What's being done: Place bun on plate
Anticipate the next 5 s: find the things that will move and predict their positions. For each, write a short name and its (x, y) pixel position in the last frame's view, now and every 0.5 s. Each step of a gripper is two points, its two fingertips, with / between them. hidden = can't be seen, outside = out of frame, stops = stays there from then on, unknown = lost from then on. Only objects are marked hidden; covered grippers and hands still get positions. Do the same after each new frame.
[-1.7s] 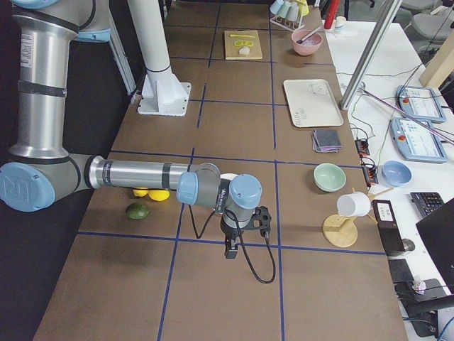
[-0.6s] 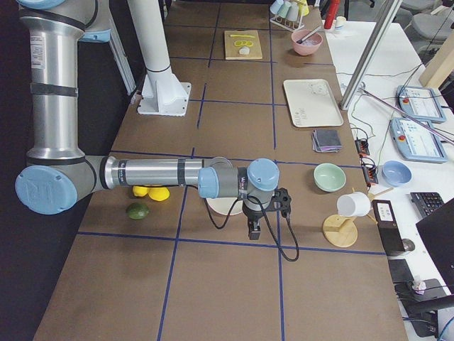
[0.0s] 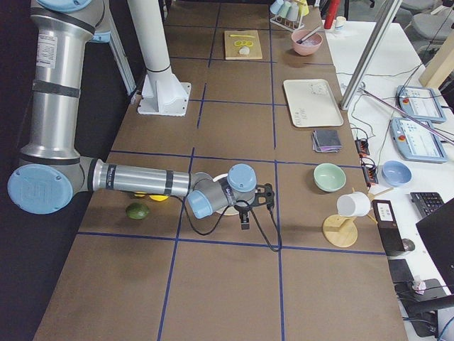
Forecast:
round cream plate: (228, 194) (228, 194) (228, 194) (230, 191) (237, 171) (247, 133) (254, 96) (245, 98) stops
robot's right gripper: (243, 203)/(245, 225) (238, 199)/(239, 219) (232, 207)/(233, 224) (232, 212)/(232, 215) (239, 187)/(239, 188) (262, 130)/(262, 131) (252, 108)/(252, 109) (242, 109)/(242, 110) (242, 106)/(241, 110) (261, 110)/(261, 122) (277, 138)/(284, 155)

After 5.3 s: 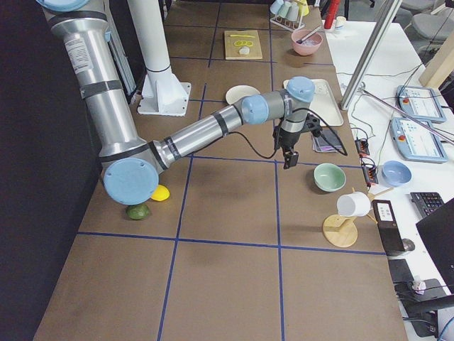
small white bun: (244, 50) (244, 50) (244, 50) (244, 50) (246, 52) (248, 53) (250, 58) (248, 78) (245, 91) (241, 95) (240, 97)
robot's left gripper: outside/(254, 1) (261, 1)/(258, 7) (256, 23)/(254, 30) (247, 42)/(245, 49) (245, 46)/(242, 52) (244, 50)/(243, 52) (250, 56)/(249, 57) (247, 76)/(248, 78) (242, 93)/(242, 95) (239, 94)/(239, 100) (243, 88)/(243, 97)
robot's right gripper: (271, 166)/(282, 185) (234, 214)/(241, 238) (228, 220)/(233, 245) stops

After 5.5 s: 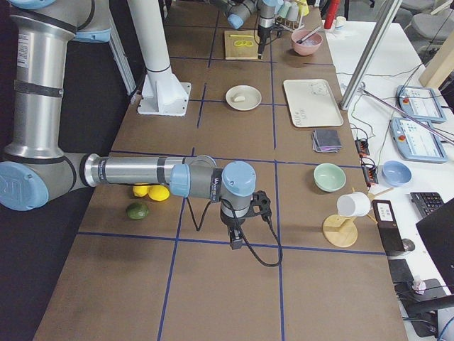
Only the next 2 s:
robot's left gripper: (260, 54)/(257, 62) (264, 17)/(260, 24) outside/(250, 3) outside/(246, 2) outside/(246, 2)

